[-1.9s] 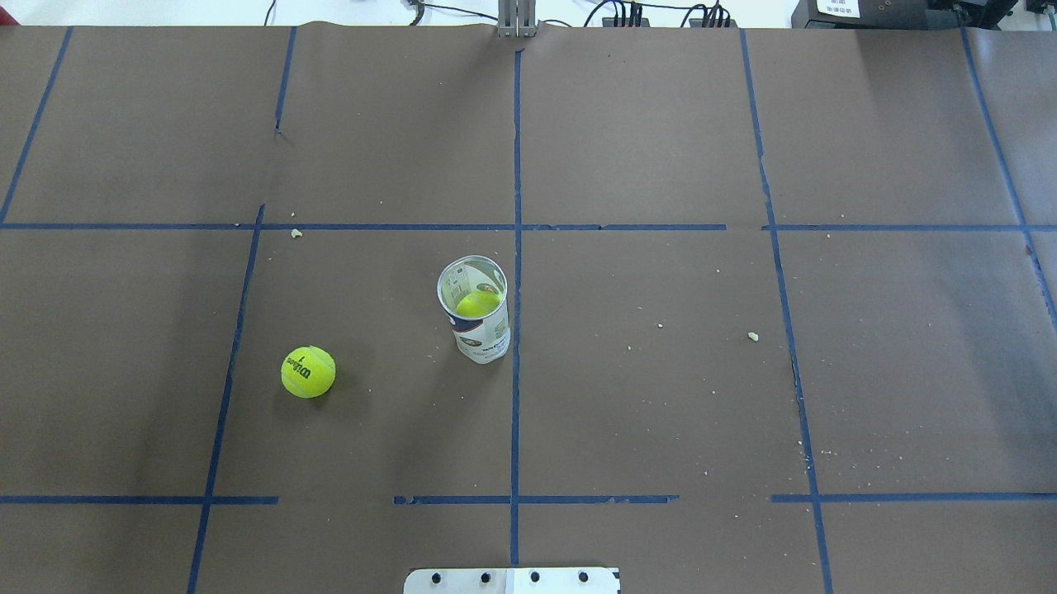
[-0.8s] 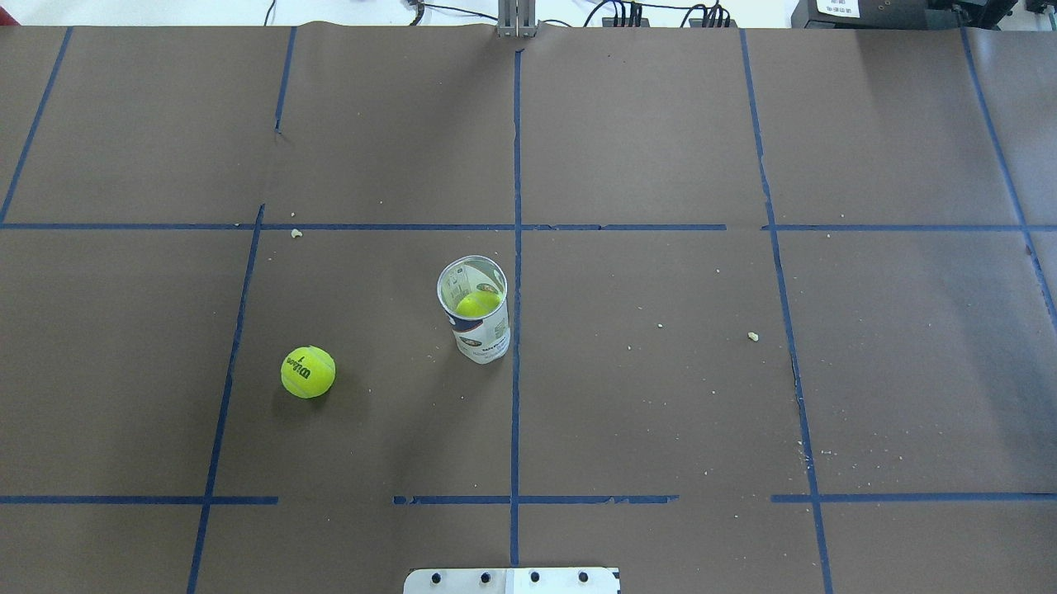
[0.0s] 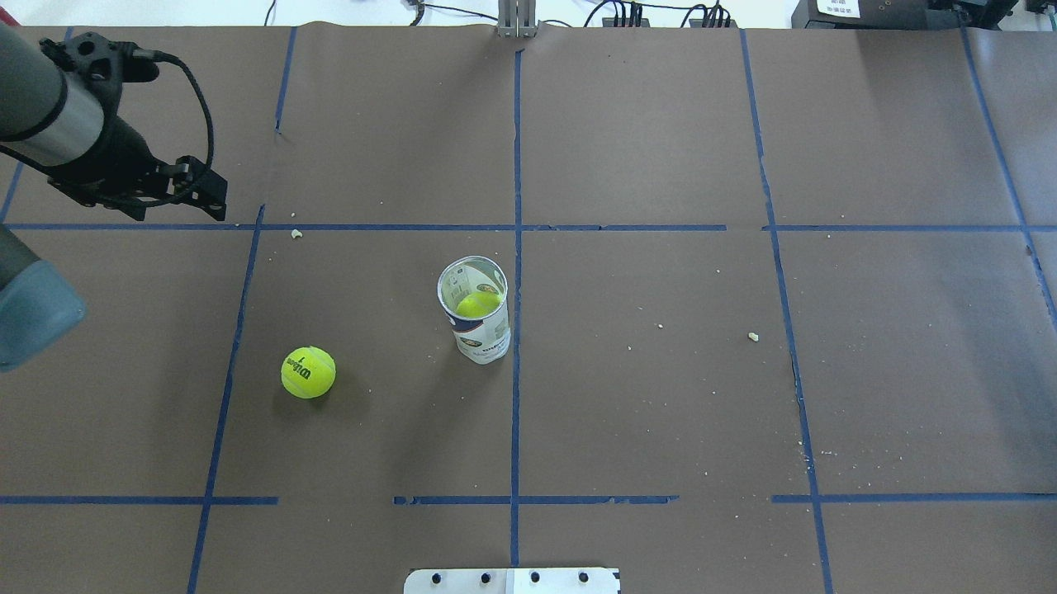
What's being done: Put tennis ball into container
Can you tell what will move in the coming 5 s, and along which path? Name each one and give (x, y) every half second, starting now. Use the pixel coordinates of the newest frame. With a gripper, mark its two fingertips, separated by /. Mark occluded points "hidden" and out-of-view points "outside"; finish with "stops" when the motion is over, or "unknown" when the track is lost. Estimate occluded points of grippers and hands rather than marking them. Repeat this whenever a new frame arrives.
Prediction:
yellow tennis ball: (307, 371) (307, 371) (307, 371) (307, 371) (307, 371) (307, 371) (301, 363) (279, 333) (249, 281) (272, 233) (387, 234)
robot's left gripper: (142, 216)/(216, 216) (233, 285)/(304, 283) (267, 341)/(334, 334) (269, 350)/(335, 343) (273, 354)/(337, 347) (276, 366)/(340, 359) (279, 368)/(340, 362) (277, 359)/(322, 355) (219, 278)/(276, 274) (236, 222)/(298, 214) (375, 243)/(433, 232)

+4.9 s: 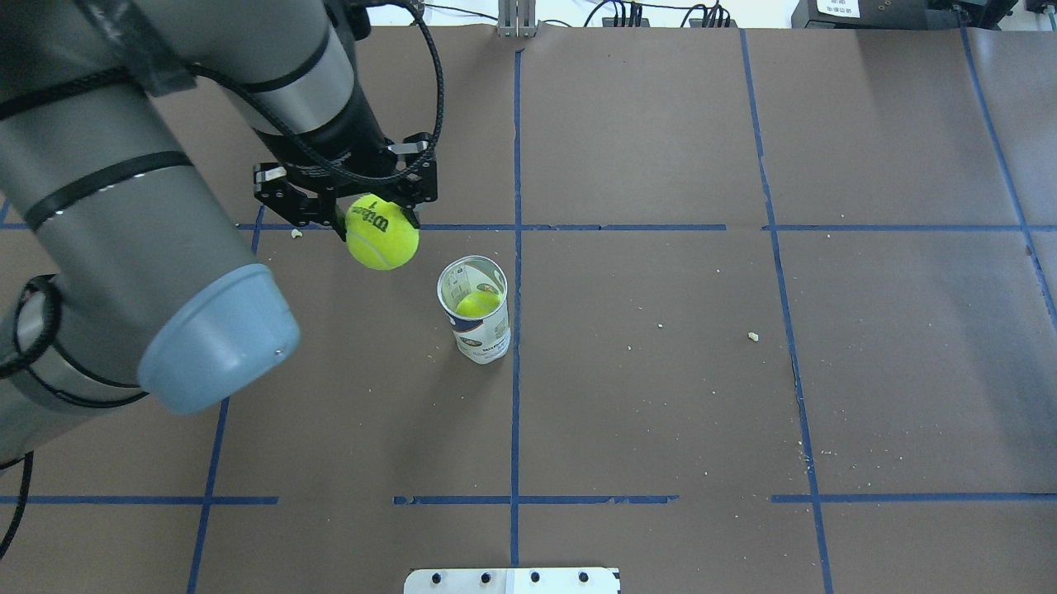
yellow tennis ball: (381, 233) (411, 242) (440, 252) (459, 259) (468, 280) (474, 294) stops
robot's left gripper: (351, 234)/(411, 224) (423, 261)/(478, 250) (434, 259)/(487, 248) (429, 260)/(487, 248) (416, 260)/(496, 244) (361, 253)/(444, 244) (181, 135)/(260, 149) outside/(1, 141) outside outside outside

